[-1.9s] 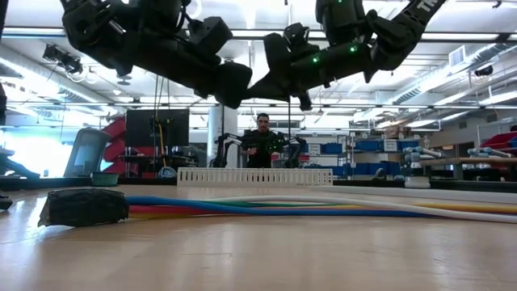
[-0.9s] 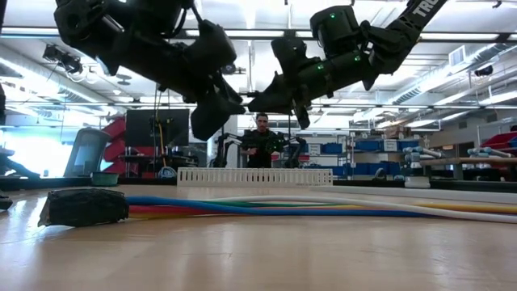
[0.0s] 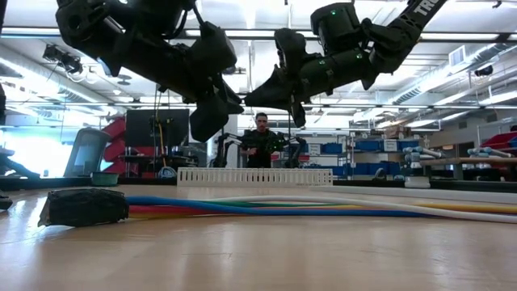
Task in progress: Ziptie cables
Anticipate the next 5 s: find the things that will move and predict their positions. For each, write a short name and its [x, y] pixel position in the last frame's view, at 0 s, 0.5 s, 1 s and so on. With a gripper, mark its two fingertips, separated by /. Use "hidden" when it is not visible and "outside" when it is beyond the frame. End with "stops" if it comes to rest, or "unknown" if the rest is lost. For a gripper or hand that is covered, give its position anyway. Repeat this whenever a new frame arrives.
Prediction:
black zip tie: [212, 116] [213, 114] [215, 112] [210, 109] [204, 106] [200, 104] [211, 93] [217, 93] stops
robot's left gripper: [241, 102]/[243, 110] [241, 105]/[242, 107] [243, 107]/[243, 107] [240, 112]/[240, 112] [227, 97]/[227, 97] [226, 81]/[226, 81] [233, 76]/[233, 76] [244, 75]/[244, 75] stops
robot's right gripper: [245, 100]/[245, 100] [245, 100]/[245, 100] [246, 102]/[248, 107] [271, 108]/[272, 114] [281, 124]/[282, 125] [271, 101]/[270, 101] [246, 99]/[244, 90] [221, 114]/[219, 103] [217, 107]/[216, 97] [216, 105]/[215, 95] [208, 107]/[207, 97]

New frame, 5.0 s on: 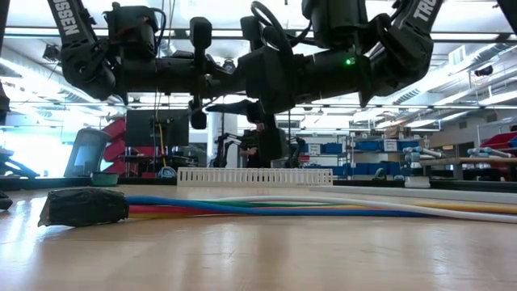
black zip tie: [217, 94] [224, 74] [228, 59] [226, 59] [228, 62] [228, 62] [228, 64] [229, 63] [230, 63] [221, 70] [211, 77]
robot's left gripper: [246, 77]/[246, 77] [248, 74]/[248, 74] [244, 50]/[244, 49] [234, 64]/[234, 64] [235, 70]/[235, 70] [235, 70]/[235, 70] [235, 70]/[235, 70] [235, 72]/[235, 72] [236, 76]/[236, 76] [237, 81]/[237, 81] [237, 81]/[237, 81]
robot's right gripper: [208, 107]/[207, 97] [208, 103]/[208, 103] [212, 94]/[212, 94] [224, 70]/[224, 70] [229, 72]/[229, 72] [230, 73]/[230, 73] [231, 78]/[231, 78] [233, 73]/[233, 73] [233, 69]/[233, 69] [230, 76]/[230, 76] [237, 80]/[237, 80]

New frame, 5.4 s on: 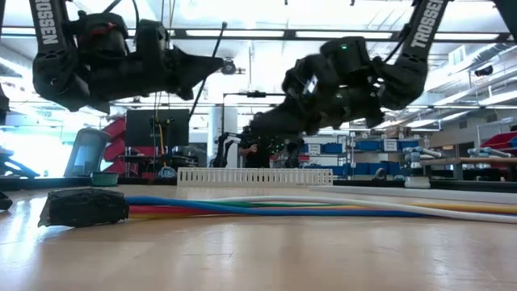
black zip tie: [204, 83] [212, 80] [219, 78] [221, 79] [222, 82] [222, 85] [225, 91] [227, 95] [230, 103] [236, 113] [242, 121]
robot's left gripper: [223, 63]/[223, 63] [234, 33]/[234, 33] [248, 20]/[248, 20] [250, 25]/[250, 25] [253, 40]/[253, 39] [255, 49]/[254, 43] [254, 46]/[254, 45] [254, 46]/[254, 46] [255, 49]/[255, 48] [256, 58]/[255, 53] [256, 59]/[255, 54]
robot's right gripper: [252, 124]/[252, 124] [242, 96]/[242, 96] [232, 56]/[231, 61] [229, 49]/[229, 51] [228, 69]/[228, 69] [229, 74]/[229, 74] [231, 80]/[230, 83] [230, 69]/[229, 74] [230, 76]/[230, 76] [233, 91]/[233, 91] [238, 107]/[238, 107]

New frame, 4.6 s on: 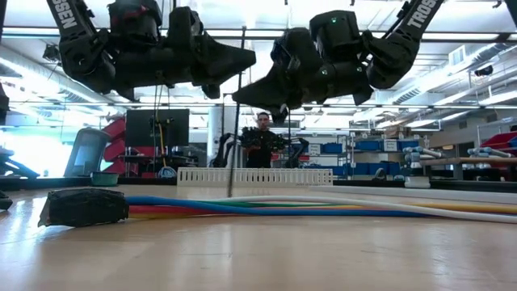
black zip tie: [238, 115] [243, 122] [245, 125] [247, 127] [244, 130] [240, 134] [236, 137] [235, 133] [233, 129] [231, 130] [228, 133]
robot's left gripper: [256, 59]/[255, 54] [256, 59]/[255, 55] [255, 58]/[255, 56] [255, 60]/[255, 60] [254, 89]/[254, 89] [252, 93]/[252, 93] [252, 86]/[252, 86] [249, 93]/[249, 93] [246, 95]/[246, 95] [245, 98]/[245, 98] [240, 120]/[240, 120]
robot's right gripper: [234, 96]/[234, 96] [238, 106]/[238, 106] [238, 107]/[238, 107] [242, 117]/[242, 117] [253, 139]/[251, 140] [242, 139]/[240, 127] [231, 149]/[227, 133] [225, 142]/[224, 138] [226, 138]/[226, 137] [227, 134]/[227, 134] [221, 131]/[221, 128]

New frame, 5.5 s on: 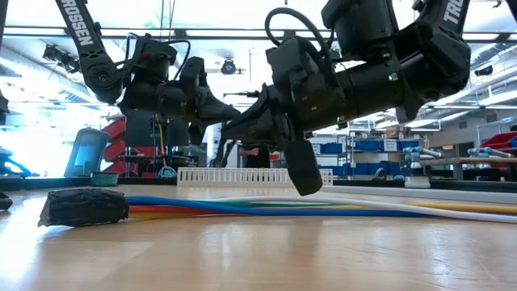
robot's left gripper: [241, 114]/[241, 114] [244, 99]/[244, 99] [245, 98]/[245, 98] [245, 98]/[245, 98] [245, 97]/[245, 97] [246, 95]/[246, 95] [247, 83]/[247, 83] [247, 83]/[247, 83] [245, 100]/[245, 100] [246, 111]/[246, 111] [240, 108]/[240, 108]
robot's right gripper: [223, 132]/[223, 132] [214, 125]/[214, 125] [212, 109]/[212, 109] [218, 143]/[218, 140] [227, 165]/[226, 161] [210, 158]/[210, 157] [208, 158]/[207, 156] [213, 166]/[213, 166] [206, 147]/[206, 147] [207, 112]/[207, 112] [217, 95]/[217, 95]

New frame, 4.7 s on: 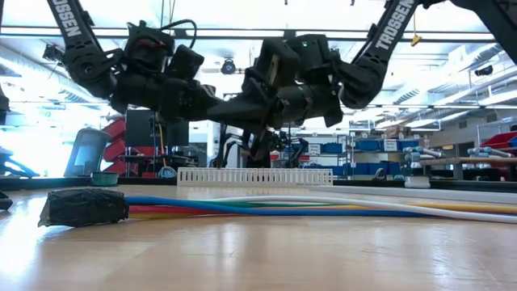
robot's right gripper: [211, 111]/[211, 111] [213, 95]/[213, 95] [215, 95]/[215, 95] [217, 93]/[217, 93] [220, 96]/[220, 96] [220, 92]/[219, 95] [226, 89]/[224, 98] [233, 95]/[230, 105] [241, 102]/[238, 112] [231, 108]/[230, 116] [235, 92]/[233, 101]

